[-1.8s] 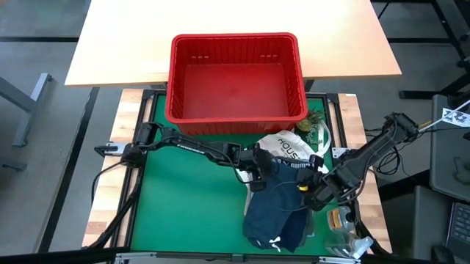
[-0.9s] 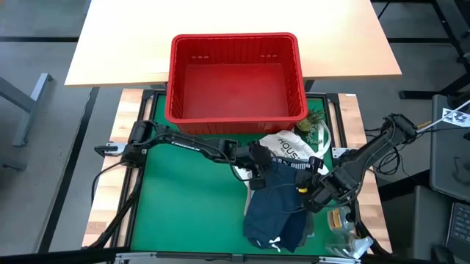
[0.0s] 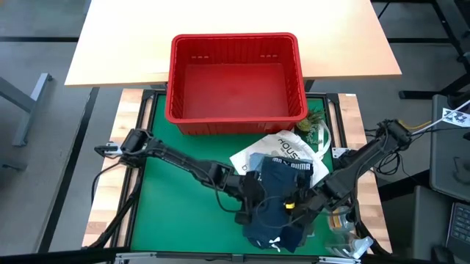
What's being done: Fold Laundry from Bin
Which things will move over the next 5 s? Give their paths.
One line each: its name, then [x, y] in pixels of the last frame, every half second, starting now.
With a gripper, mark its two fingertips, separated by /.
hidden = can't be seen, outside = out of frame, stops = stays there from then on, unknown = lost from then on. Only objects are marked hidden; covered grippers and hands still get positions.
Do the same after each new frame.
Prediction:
robot's left gripper: [264, 205]/[264, 205] [260, 216]/[260, 216] [260, 217]/[260, 217] [260, 217]/[260, 217] [261, 217]/[261, 217] [262, 217]/[262, 217] [264, 218]/[264, 218] [270, 219]/[270, 219] [271, 219]/[271, 220] [261, 216]/[261, 216] [239, 178]/[239, 178]
robot's right gripper: [280, 208]/[281, 201] [280, 213]/[281, 206] [279, 221]/[279, 213] [278, 223]/[278, 215] [278, 223]/[278, 215] [278, 222]/[278, 215] [278, 222]/[278, 215] [278, 222]/[278, 215] [280, 224]/[280, 217] [287, 217]/[287, 208] [285, 197]/[286, 189]

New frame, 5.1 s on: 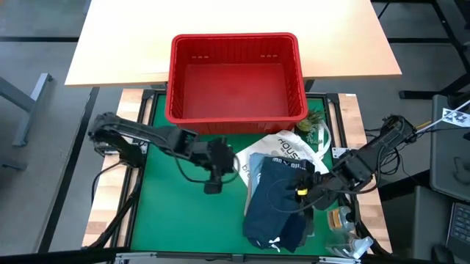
robot's left gripper: [234, 173]/[234, 173] [215, 173]/[215, 173] [219, 179]/[219, 179] [221, 178]/[221, 179] [222, 171]/[224, 177] [234, 182]/[237, 187] [240, 190]/[243, 194] [247, 192]/[251, 195] [245, 192]/[249, 194] [244, 189]/[248, 192] [248, 186]/[252, 189]
robot's right gripper: [285, 199]/[286, 191] [296, 184]/[298, 176] [305, 177]/[308, 170] [309, 175]/[311, 170] [309, 176]/[312, 171] [311, 182]/[314, 177] [314, 183]/[317, 178] [315, 187]/[318, 182] [313, 192]/[316, 187] stops

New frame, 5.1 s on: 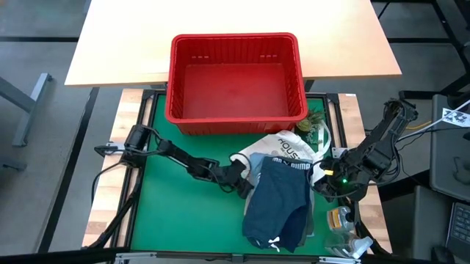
stack of folded clothes with navy shorts: [278, 203] [278, 203] [281, 204] [284, 205] [276, 204] [263, 202] [263, 203] stops
white printed tote bag: [280, 163] [280, 163] [281, 163] [282, 164] [278, 164] [272, 163] stops
robot's left gripper: [250, 183]/[254, 187] [246, 185]/[251, 189] [247, 189]/[252, 193] [254, 193]/[257, 196] [249, 193]/[249, 193] [236, 187]/[236, 187] stops
robot's right gripper: [312, 190]/[314, 186] [311, 191]/[314, 187] [311, 189]/[313, 185] [309, 187]/[311, 182] [309, 189]/[311, 185] [307, 189]/[310, 186] [302, 194]/[306, 191] [302, 194]/[306, 191] [296, 198]/[300, 195] [296, 197]/[301, 194] [296, 205]/[300, 202]

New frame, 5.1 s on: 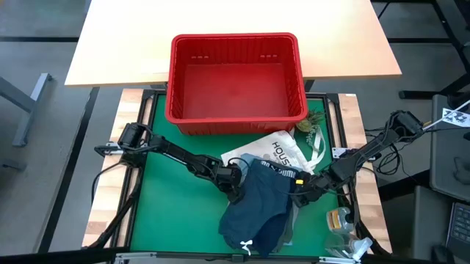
robot's left gripper: [236, 191]/[236, 191] [236, 191]/[236, 191] [237, 191]/[237, 191] [236, 195]/[236, 195] [244, 197]/[244, 197] stops
robot's right gripper: [296, 205]/[301, 203] [294, 205]/[298, 203] [290, 204]/[292, 204] [288, 206]/[288, 205] [283, 207]/[284, 207] [280, 207]/[280, 207] [279, 206]/[279, 206] [276, 201]/[276, 201] [275, 200]/[275, 200] [280, 201]/[281, 200] [286, 198]/[291, 195]

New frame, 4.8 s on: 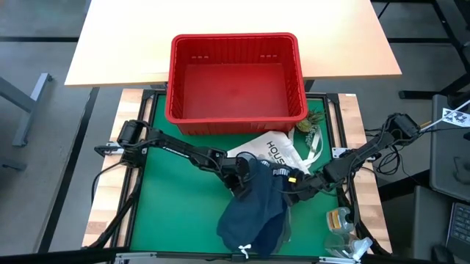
stack of folded clothes with navy shorts: [256, 208] [258, 208] [259, 208] [258, 208] [254, 209] [251, 210] [249, 210] [248, 210] [246, 210] stops
robot's right gripper: [283, 200]/[287, 198] [290, 202]/[295, 199] [290, 194]/[295, 191] [282, 195]/[287, 192] [278, 195]/[281, 193] [281, 206]/[285, 204] [280, 206]/[284, 204] [272, 205]/[276, 203] [271, 203]/[274, 201] [267, 203]/[268, 202] [262, 201]/[262, 201]

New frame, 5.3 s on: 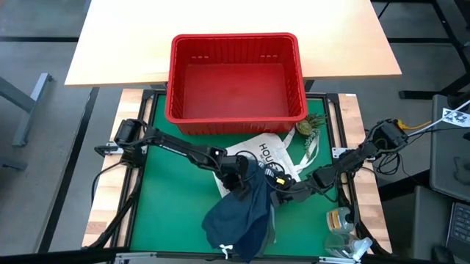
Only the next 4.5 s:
stack of folded clothes with navy shorts: [242, 208] [241, 206] [238, 203] [236, 200] [235, 199] [232, 197] [230, 195] [229, 192] [229, 188] [228, 180]
robot's left gripper: [244, 193]/[244, 193] [244, 191]/[244, 191] [243, 188]/[243, 188] [241, 184]/[241, 184] [240, 183]/[240, 183] [239, 183]/[239, 183] [236, 177]/[236, 177] [236, 177]/[236, 177] [236, 172]/[236, 172] [233, 163]/[233, 163]
robot's right gripper: [260, 199]/[261, 199] [260, 195]/[260, 195] [257, 191]/[257, 191] [253, 188]/[253, 187] [252, 186]/[252, 186] [250, 186]/[250, 186] [247, 182]/[248, 182] [248, 180]/[248, 180] [247, 175]/[247, 175] [245, 166]/[245, 166]

